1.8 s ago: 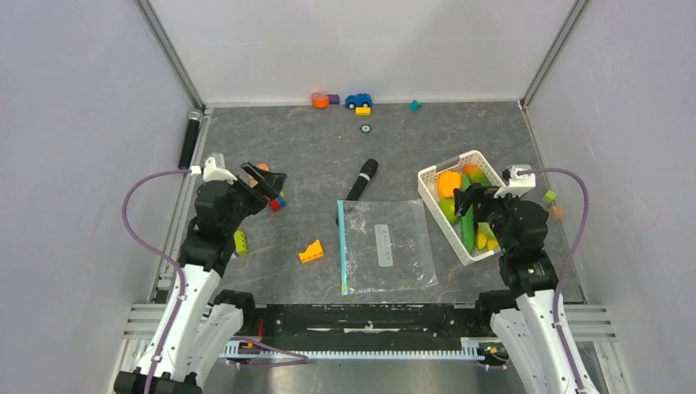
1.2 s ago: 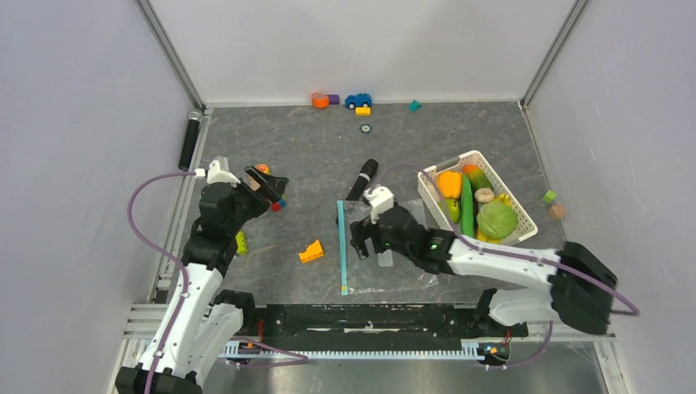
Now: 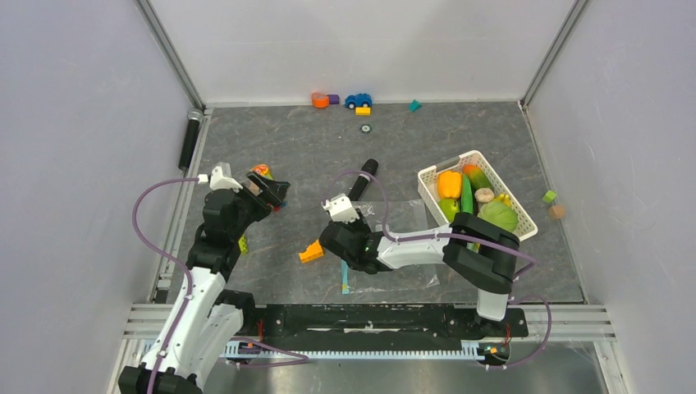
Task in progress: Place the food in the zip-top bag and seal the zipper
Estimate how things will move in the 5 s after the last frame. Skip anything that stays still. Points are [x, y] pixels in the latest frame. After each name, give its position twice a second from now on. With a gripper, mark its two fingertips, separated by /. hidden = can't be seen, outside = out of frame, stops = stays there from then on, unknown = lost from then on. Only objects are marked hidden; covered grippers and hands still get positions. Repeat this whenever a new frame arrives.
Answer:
clear zip-top bag with blue zipper: [386, 247] [388, 240] [353, 194] [361, 195] [370, 198] [358, 186] [339, 169] [320, 152] [326, 172] [339, 193] [340, 196]
left gripper: [289, 184]/[281, 206] [296, 186]/[284, 207] [298, 185]/[284, 208] [325, 191]/[309, 215] [352, 197]/[335, 221] [340, 189]/[327, 210] [321, 180]/[312, 194] [301, 171]/[297, 178] [313, 179]/[310, 185] [332, 191]/[330, 197] [334, 193]/[331, 200]
right gripper: [341, 249]/[338, 242] [346, 233]/[344, 227] [342, 190]/[338, 185] [349, 185]/[346, 180] [356, 181]/[354, 177] [355, 174]/[353, 170] [351, 166]/[349, 161] [347, 158]/[345, 152] [355, 169]/[353, 163] [366, 184]/[365, 178] [366, 187]/[365, 181]

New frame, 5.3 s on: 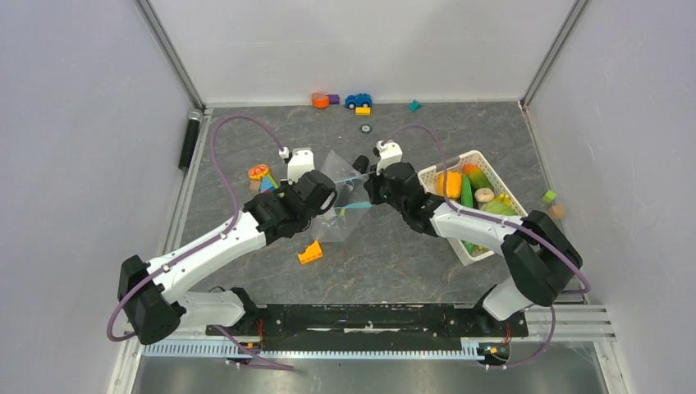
clear zip-top bag with blue zipper: [340, 197] [349, 203] [347, 204] [335, 188] [332, 180] [334, 182] [334, 183] [335, 185] [335, 186] [336, 189] [339, 193]
green apple: hidden hidden hidden [449, 209] [449, 209] [450, 208] [453, 205] [456, 200] [453, 181] [377, 181] [355, 181]
black microphone: [347, 188] [355, 191] [365, 195] [376, 200] [384, 206] [389, 210] stops
left gripper: [335, 195]/[332, 201] [333, 202]/[330, 209] [327, 214]/[325, 220] [327, 196]/[325, 202] [327, 187]/[325, 194] [328, 188]/[326, 195] [329, 189]/[327, 195] [331, 191]/[329, 195] stops
right gripper: [365, 189]/[364, 184] [371, 191]/[370, 186] [368, 201]/[363, 192] [404, 209]/[403, 200] [435, 206]/[453, 207] [444, 209]/[462, 208] [449, 210]/[463, 203] [454, 210]/[465, 195] [456, 196]/[464, 171] [390, 184]/[392, 169] [364, 184]/[367, 171]

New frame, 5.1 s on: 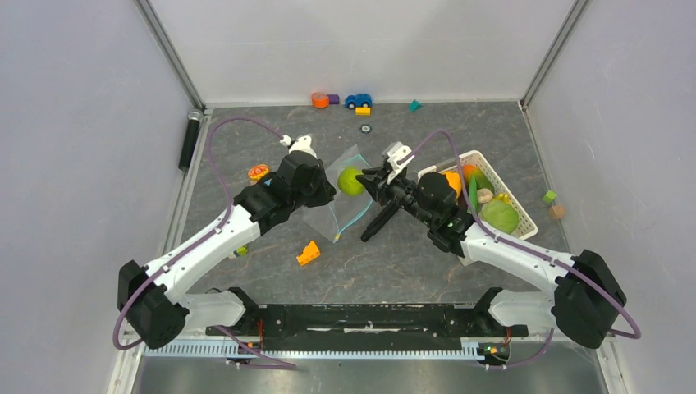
clear zip-top bag with blue zipper: [339, 194] [341, 208] [335, 206] [323, 209] [319, 216] [322, 219] [325, 222] [326, 221] [326, 221] [328, 222] [336, 223]
green apple: [351, 181] [344, 201] [334, 201] [322, 205] [320, 210] [323, 213] [326, 215] [328, 216] [327, 216] [328, 217] [339, 218]
green cucumber: [472, 216] [472, 216] [472, 216] [472, 216] [472, 216] [472, 216] [472, 216] [462, 186] [435, 170] [383, 191] [355, 207]
left gripper: [336, 192]/[334, 196] [341, 191]/[339, 195] [338, 190]/[336, 195] [332, 197]/[330, 201] [328, 204]/[326, 208] [331, 206]/[329, 210] [334, 208]/[332, 212] stops
right gripper: [360, 184]/[363, 171] [353, 204]/[342, 183] [389, 202]/[391, 190] [440, 194]/[467, 193] [462, 199]/[490, 194] [463, 201]/[484, 197] [464, 202]/[479, 200] [457, 171]/[467, 163] [430, 157]/[436, 146] [377, 185]/[379, 174] [349, 206]/[351, 195]

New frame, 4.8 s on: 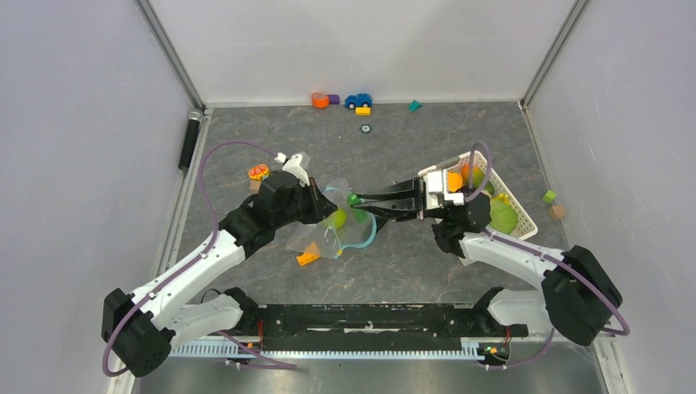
clear zip-top bag with blue zipper: [332, 223] [345, 222] [355, 213] [364, 207] [368, 204] [354, 199] [350, 195] [348, 191] [349, 195] [352, 198] [353, 199]
green apple: [335, 219] [347, 218] [354, 216] [359, 214] hidden [348, 213] [347, 209] [347, 205] [346, 207] stops
right gripper: [355, 207]/[356, 195] [337, 204]/[341, 195] [339, 220]/[341, 211] [341, 228]/[342, 218] [344, 222]/[342, 211] [355, 219]/[345, 200] [390, 203]/[394, 196] [425, 190]/[444, 194] [438, 195]/[459, 197] stops

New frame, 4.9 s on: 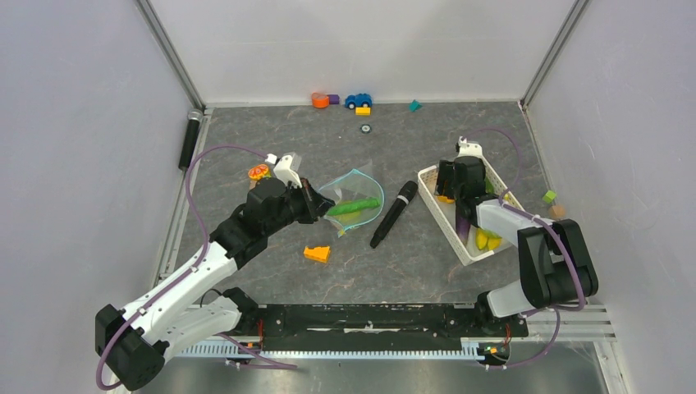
clear zip-top bag with blue zipper: [353, 199] [353, 199] [353, 199] [353, 199] [353, 199] [350, 195] [353, 193] [356, 192] [352, 160] [350, 159] [343, 184]
green apple: [347, 211] [347, 211] [347, 211] [347, 211] [347, 211] [344, 213] [342, 212] [342, 210] [363, 181] [370, 173] [359, 197]
green cucumber: [353, 207] [353, 207] [353, 207] [354, 207] [354, 205] [350, 203] [351, 199] [351, 196] [349, 172] [349, 172] [346, 190]
yellow-orange bell pepper: [448, 188] [453, 179] [454, 172] [398, 180] [354, 199] [364, 191] [365, 189] [367, 188] [353, 146] [342, 149] [334, 178]
left gripper: [335, 201]/[333, 206] [336, 201]/[334, 206] [337, 200]/[335, 205] [338, 200]/[336, 204] [339, 199]/[336, 204] [342, 198]/[340, 202] [343, 193]/[341, 197] [344, 190]/[342, 194] [346, 167]/[344, 171] [332, 163]/[330, 175] [319, 177]/[317, 183]
right gripper: [438, 195]/[458, 198] [446, 189]/[463, 181] [448, 188]/[465, 170] [396, 193]/[414, 173] [354, 213]/[365, 189] [363, 204]/[365, 184] [373, 202]/[370, 177] [383, 196]/[381, 180] [358, 150]/[356, 143] [351, 131]/[349, 125] [350, 159]/[348, 154]

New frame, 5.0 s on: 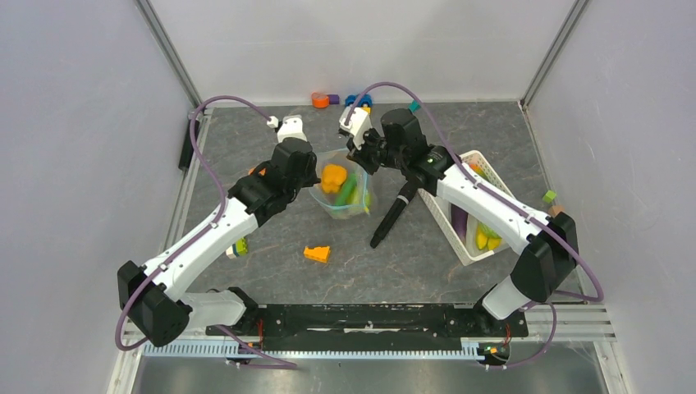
green cucumber: [346, 190] [341, 194] [342, 196] [340, 199] [340, 201] stops
yellow-orange bell pepper: [334, 178] [325, 191] [325, 193] [323, 193] [323, 194] stops
purple eggplant: [460, 213] [460, 213] [460, 213] [460, 213] [460, 213] [460, 214] [461, 217] [467, 217] [459, 199] [411, 164] [363, 166]
left gripper: [319, 177]/[316, 183] [319, 181]/[316, 186] [321, 183]/[319, 187] [324, 187]/[322, 191] [322, 190]/[320, 195] stops
right gripper: [350, 160]/[348, 155] [370, 169]/[366, 156] [382, 194]/[367, 178] [409, 200]/[401, 179] [427, 202]/[442, 192] [440, 203]/[467, 200] [444, 201]/[463, 198] [455, 192]/[472, 188] [441, 178]/[458, 161] [384, 156]/[400, 139] [344, 170]/[351, 145]

